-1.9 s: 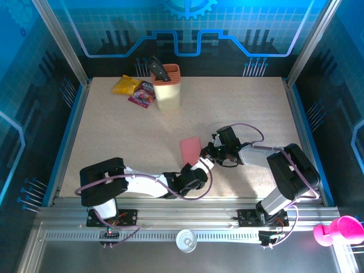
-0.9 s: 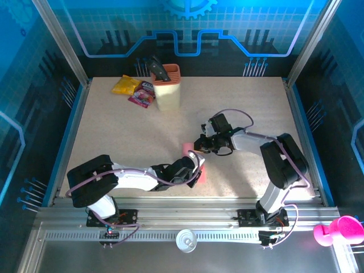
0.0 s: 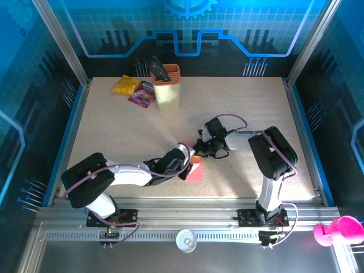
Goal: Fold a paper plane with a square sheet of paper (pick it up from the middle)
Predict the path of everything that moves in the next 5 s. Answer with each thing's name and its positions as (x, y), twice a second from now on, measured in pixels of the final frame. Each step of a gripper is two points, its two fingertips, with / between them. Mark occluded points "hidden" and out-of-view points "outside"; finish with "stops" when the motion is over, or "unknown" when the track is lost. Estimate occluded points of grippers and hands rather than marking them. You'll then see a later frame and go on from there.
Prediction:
robot's left gripper: (190, 164)/(191, 164) (188, 163)/(188, 163) (186, 162)/(186, 162) (186, 162)/(186, 162) (187, 162)/(187, 162) (188, 162)/(188, 162) (189, 162)/(189, 162) (189, 162)/(189, 162) (189, 162)/(189, 162) (187, 154)/(192, 157) (195, 168)/(195, 168)
robot's right gripper: (193, 155)/(193, 155) (193, 155)/(193, 155) (193, 155)/(193, 155) (193, 155)/(193, 155) (195, 150)/(198, 151) (194, 159)/(194, 159) (192, 160)/(193, 160) (194, 163)/(195, 164) stops

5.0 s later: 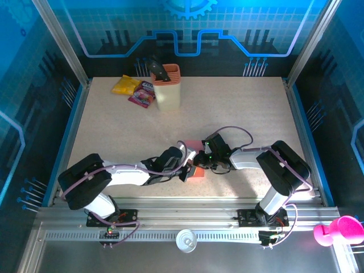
robot's left gripper: (195, 169)/(195, 169) (190, 175)/(191, 175) (188, 177)/(188, 177) stops
robot's right gripper: (194, 164)/(194, 164) (195, 164)/(195, 164) (195, 164)/(195, 164) (195, 163)/(195, 164) (192, 158)/(192, 158) (194, 172)/(195, 172) (198, 163)/(198, 163) (192, 175)/(193, 175) (191, 171)/(192, 171) (197, 165)/(197, 165) (201, 161)/(201, 162)

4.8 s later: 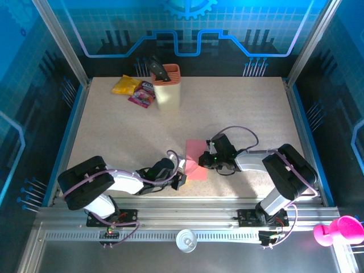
robot's left gripper: (186, 177)/(186, 177) (185, 178)/(185, 178) (196, 169)/(196, 169) (188, 175)/(188, 175) (182, 171)/(182, 171) (190, 158)/(190, 158) stops
robot's right gripper: (199, 163)/(200, 163) (201, 161)/(201, 161) (200, 160)/(201, 160) (200, 160)/(201, 160) (200, 160)/(200, 161) (200, 160)/(200, 160) (201, 156)/(207, 158) (204, 168)/(211, 170) (203, 169)/(208, 171) (202, 168)/(207, 170) (197, 164)/(204, 167)

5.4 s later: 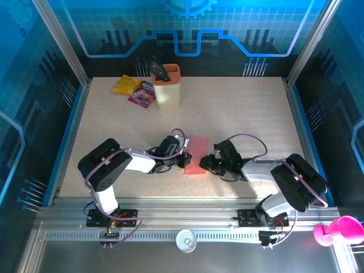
pink folded paper: (197, 155) (195, 157) (193, 154) (192, 152) (200, 147) (205, 152) (209, 157) (211, 160) (208, 158) (196, 154) (196, 155)
robot's left gripper: (190, 158)/(191, 158) (189, 159)/(189, 159) (188, 158)/(188, 158) (189, 157)/(189, 157) (184, 151)/(184, 151) (174, 150)/(175, 150) (173, 151)/(174, 151) (173, 152)/(175, 152) (169, 142)/(181, 141) (160, 123)/(179, 121) (152, 128)/(172, 127)
robot's right gripper: (200, 164)/(204, 166) (200, 164)/(201, 164) (199, 159)/(200, 161) (198, 155)/(198, 155) (206, 146)/(206, 146) (221, 148)/(221, 148) (206, 161)/(209, 161) (210, 153)/(212, 153) (211, 164)/(211, 164) (199, 161)/(200, 161) (199, 161)/(199, 161)

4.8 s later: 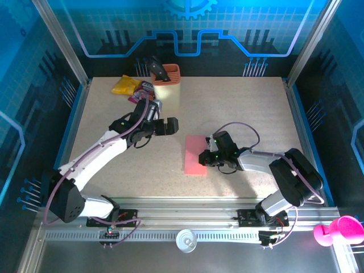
robot's left gripper: (155, 126)/(175, 125) (150, 134)/(169, 131) (149, 139)/(168, 135) (155, 144)/(172, 138) (169, 156)/(186, 150) (175, 162)/(192, 157) (182, 160)/(198, 155) (184, 159)/(200, 154) (189, 156)/(202, 152) (185, 154)/(197, 151) (189, 153)/(197, 152)
robot's right gripper: (199, 160)/(199, 160) (202, 165)/(202, 165) (202, 169)/(202, 170) (202, 151)/(202, 151) (201, 156)/(201, 157) stops

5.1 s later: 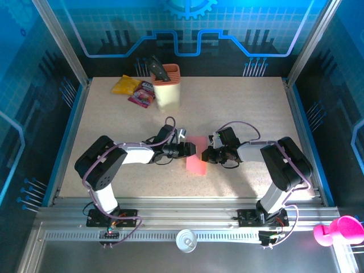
robot's left gripper: (189, 152)/(196, 151) (191, 153)/(192, 153) (190, 156)/(190, 156) (185, 161)/(186, 161) (185, 162)/(185, 161) (185, 162)/(185, 162) (183, 161)/(185, 160) (185, 141)/(187, 140) (191, 146)/(191, 146) (190, 149)/(190, 149) (190, 149)/(190, 149)
robot's right gripper: (202, 159)/(202, 159) (202, 159)/(202, 159) (200, 155)/(204, 155) (189, 174)/(199, 169) (182, 176)/(193, 170) (183, 173)/(189, 170) (189, 168)/(189, 168) (190, 171)/(190, 171) (188, 171)/(189, 171) (190, 168)/(190, 167) (193, 162)/(193, 162)

